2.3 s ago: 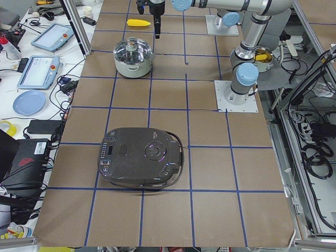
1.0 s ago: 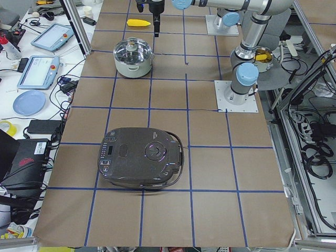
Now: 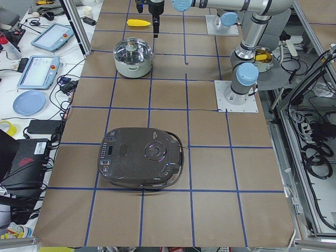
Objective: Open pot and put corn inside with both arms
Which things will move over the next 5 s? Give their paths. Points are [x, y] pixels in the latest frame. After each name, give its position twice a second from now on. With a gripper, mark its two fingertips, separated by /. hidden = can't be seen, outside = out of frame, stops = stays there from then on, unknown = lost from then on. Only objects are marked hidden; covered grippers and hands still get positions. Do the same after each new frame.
glass pot lid: [132, 50] [132, 50] [132, 50] [132, 50] [132, 50] [132, 50] [131, 51] [131, 75] [131, 99] [137, 105] [144, 106]
yellow corn cob: [139, 23] [139, 23] [139, 23] hidden hidden hidden hidden hidden [133, 17] [135, 21] [136, 27]
robot's left gripper: [156, 39]/[155, 28] [156, 39]/[155, 29] [148, 47]/[148, 37] [131, 52]/[130, 41] [129, 50]/[129, 40] [131, 52]/[132, 45] [130, 49]/[131, 45] [123, 64]/[124, 59] [128, 100]/[130, 93] [140, 109]/[142, 103] [143, 105]/[144, 99]
robot's right gripper: outside outside [137, 4]/outside [135, 15]/[136, 8] [135, 24]/[136, 17] [135, 27]/[136, 20] [135, 29]/[135, 22] [135, 26]/[135, 23] [130, 21]/[130, 18] [132, 25]/[132, 22] [133, 33]/[133, 31]

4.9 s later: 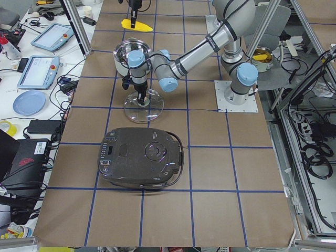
yellow corn cob: [136, 26] [136, 36] [136, 47] [135, 52] [133, 56] [132, 59] stops
robot's left gripper: [143, 105]/[145, 99] [139, 103]/[142, 92] [138, 74]/[142, 62] [148, 48]/[150, 38] [150, 47]/[152, 37] [148, 45]/[148, 35] [149, 42]/[149, 32] stops
robot's right gripper: [133, 31]/[133, 29] [131, 47]/[132, 44] [132, 54]/[132, 50] [132, 56]/[133, 52] [131, 52]/[132, 44] [129, 35]/[128, 27] [138, 9]/[137, 2] outside outside stops

